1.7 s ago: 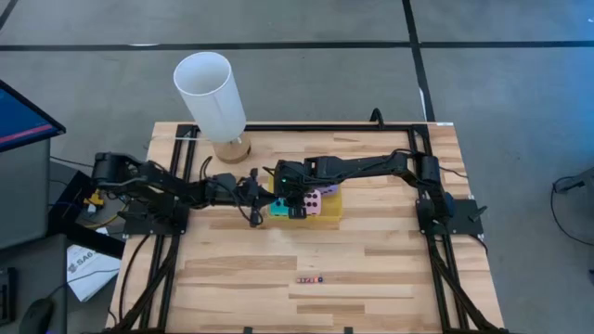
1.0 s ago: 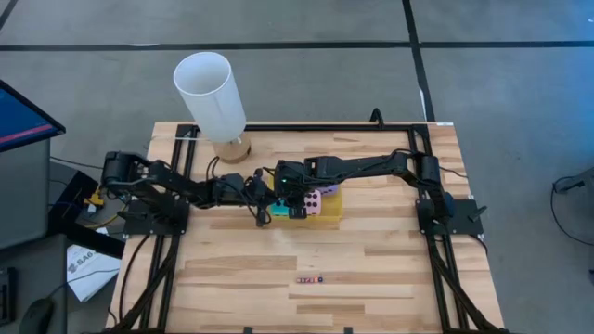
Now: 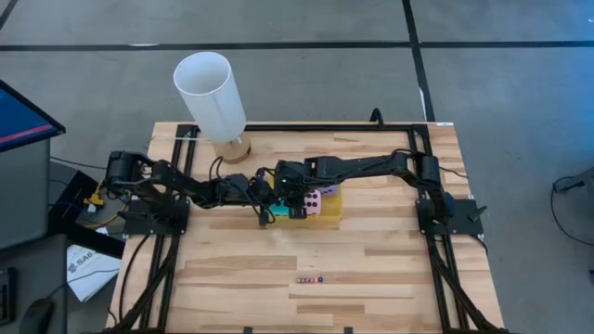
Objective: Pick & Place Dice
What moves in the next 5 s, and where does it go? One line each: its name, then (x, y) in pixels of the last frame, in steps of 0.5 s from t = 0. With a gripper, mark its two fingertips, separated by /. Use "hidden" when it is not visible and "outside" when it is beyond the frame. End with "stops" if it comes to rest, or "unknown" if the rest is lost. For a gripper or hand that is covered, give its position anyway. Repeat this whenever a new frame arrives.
robot's left gripper: (287, 198)/(287, 198) (287, 198)/(287, 198) (288, 197)/(288, 197) (288, 195)/(288, 195) (275, 190)/(275, 190) (266, 191)/(266, 191) (266, 186)/(266, 186) stops
robot's right gripper: (285, 201)/(285, 193) (286, 202)/(286, 193) (286, 202)/(286, 193) (286, 200)/(285, 191) (290, 198)/(290, 189) (292, 195)/(292, 187) (293, 192)/(293, 189) (283, 190)/(283, 189) (279, 189)/(279, 189) (275, 179)/(275, 179) (293, 170)/(293, 170)

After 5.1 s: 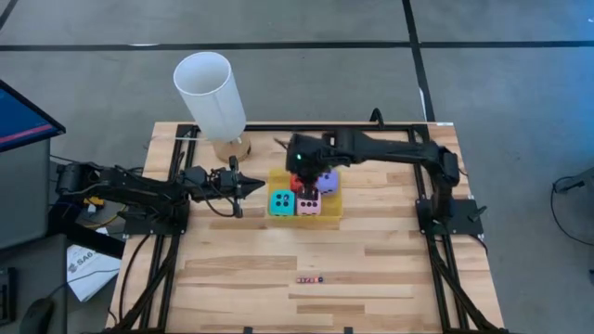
robot's right gripper: (297, 175)/(297, 175) (304, 223)/(304, 223) (313, 234)/(313, 234) (309, 228)/(309, 228) (311, 235)/(311, 235) (312, 240)/(312, 240) (311, 236)/(311, 236) (314, 231)/(314, 231) (307, 245)/(307, 245) (313, 266)/(314, 265) (320, 279)/(322, 267)

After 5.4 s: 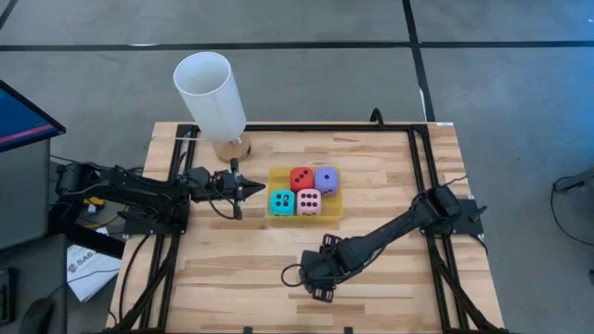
robot's right gripper: (318, 279)/(321, 263) (319, 285)/(322, 269) (321, 285)/(323, 270) (319, 287)/(322, 272) (322, 285)/(323, 275) (322, 283)/(323, 276) (322, 283)/(323, 276) (322, 284)/(323, 274) (322, 284)/(323, 275) (324, 282)/(324, 278) (328, 273)/(329, 269)

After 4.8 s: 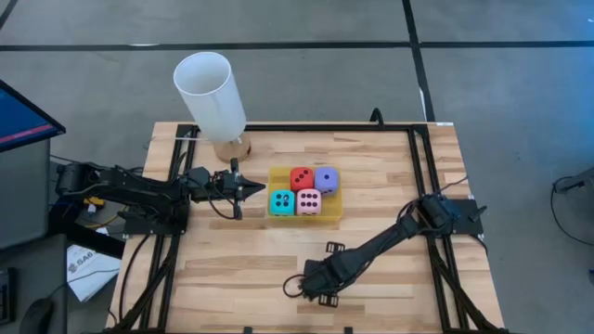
robot's right gripper: (327, 278)/(328, 274) (324, 255)/(326, 251) (317, 219)/(318, 215) (309, 204)/(310, 200) (304, 195)/(305, 192) (300, 195)/(301, 192) (303, 197)/(304, 193) (304, 197)/(305, 193) (305, 198)/(306, 194) (305, 202)/(307, 192) (310, 198)/(312, 190)

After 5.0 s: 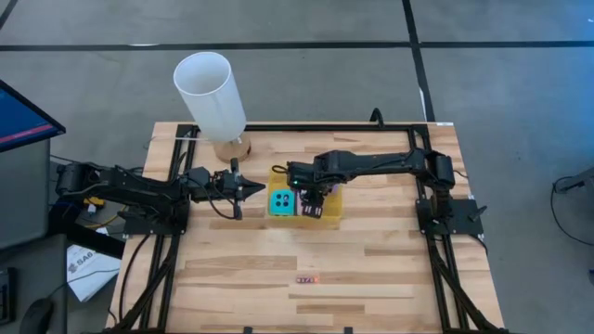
robot's right gripper: (310, 198)/(312, 190) (321, 197)/(322, 194) (327, 213)/(327, 213) (326, 229)/(326, 229) (326, 237)/(326, 237) (325, 236)/(325, 236) (324, 234)/(324, 234) (325, 225)/(325, 225) (322, 228)/(322, 228) (325, 230)/(325, 230) (326, 243)/(326, 243)

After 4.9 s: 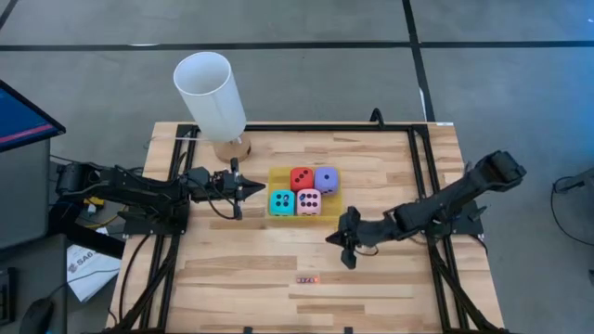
robot's right gripper: (326, 238)/(326, 238) (319, 261)/(319, 261) (319, 273)/(319, 273) (322, 281)/(322, 278) (320, 284)/(322, 273) (317, 283)/(319, 269) (316, 284)/(318, 271) (316, 284)/(317, 271) (316, 284)/(317, 275) (317, 281)/(318, 277) (323, 266)/(324, 263)

